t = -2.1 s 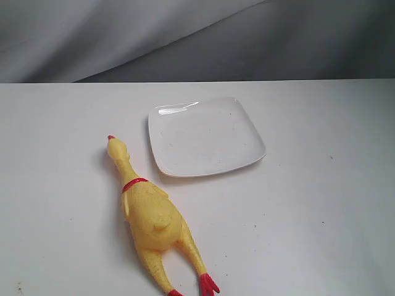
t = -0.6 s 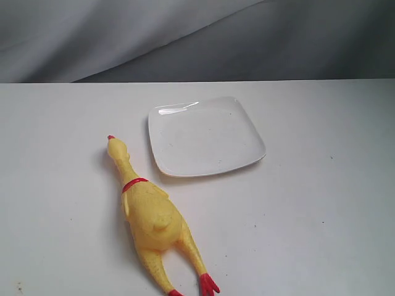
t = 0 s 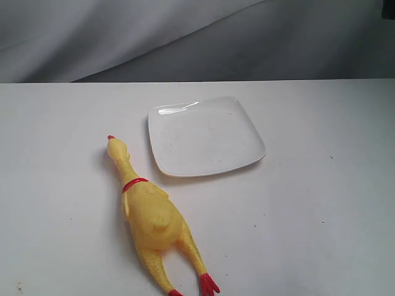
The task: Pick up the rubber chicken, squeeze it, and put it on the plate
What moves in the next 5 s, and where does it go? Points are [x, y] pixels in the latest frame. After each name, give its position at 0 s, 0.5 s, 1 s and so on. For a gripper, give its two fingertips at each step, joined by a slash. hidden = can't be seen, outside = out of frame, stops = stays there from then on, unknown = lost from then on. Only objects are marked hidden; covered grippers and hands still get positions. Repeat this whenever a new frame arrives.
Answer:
yellow rubber chicken: [154, 219] [154, 219] [154, 219] [154, 219] [154, 219] [155, 216] [155, 195] [159, 163] [167, 133] [172, 161] [174, 185]
robot's left gripper: outside outside outside outside outside outside outside outside outside outside [7, 143]/[38, 252]
robot's right gripper: outside outside [297, 63]/[297, 63] [199, 189]/[208, 172] [187, 239]/[203, 212] [183, 253]/[196, 235] [192, 224]/[196, 218] [233, 139]/[238, 131] [250, 164]/[254, 156] [263, 196]/[265, 187] [257, 201]/[260, 193]

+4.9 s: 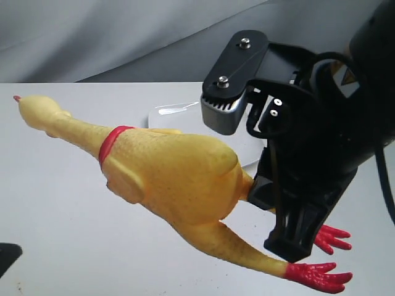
yellow rubber chicken: [176, 184] [167, 189] [160, 192] [164, 192] [167, 197] [169, 202] [164, 201] [155, 197] [170, 192] [159, 196] [157, 198]
robot's left gripper: outside/[21, 243] [77, 136]/[85, 246] [105, 138]/[115, 229] [128, 153]/[133, 222] [146, 178]/[146, 216] [146, 157]/[151, 232] [142, 165]/[147, 217] [115, 160]/[123, 198] [107, 131]/[127, 216] [113, 141]/[129, 225] [128, 172]/[134, 214]
robot's right gripper: [258, 201]/[261, 192] [250, 208]/[253, 200] [245, 213]/[248, 204] [247, 215]/[249, 206] [251, 222]/[254, 214] [244, 220]/[247, 211] [243, 210]/[246, 203] [228, 199]/[232, 192] [243, 200]/[246, 194] [235, 207]/[238, 201] [231, 208]/[234, 202]

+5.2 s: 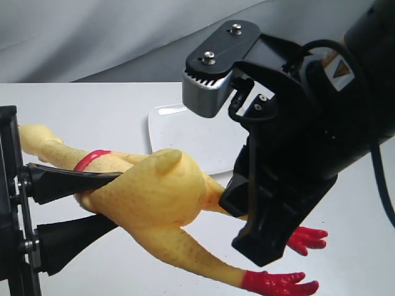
yellow rubber chicken: [156, 199] [157, 194] [158, 193] [162, 198] [159, 198] [157, 198] [157, 168] [170, 105] [193, 111] [200, 132] [202, 138]
robot's left gripper: [125, 173]/[130, 210] [117, 137]/[136, 229] [126, 166]/[134, 213] [130, 180]/[134, 214] [125, 155]/[137, 237] [129, 177]/[135, 217] [118, 147]/[134, 220] outside/[4, 121] outside outside outside
robot's right gripper: [229, 207]/[232, 201] [232, 207]/[235, 201] [231, 207]/[234, 201] [235, 210]/[238, 203] [234, 209]/[237, 203] [231, 207]/[234, 200] [232, 205]/[234, 199] [224, 109]/[228, 105] [236, 119]/[239, 116] [235, 153]/[238, 151] [277, 118]/[282, 114]

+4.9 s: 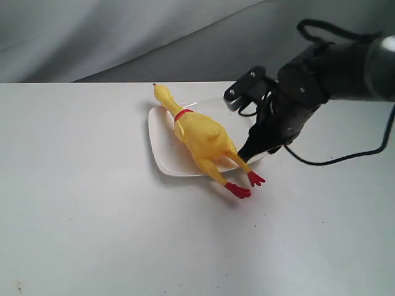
robot's right gripper: [263, 145]/[277, 133] outside outside outside outside outside outside outside stops

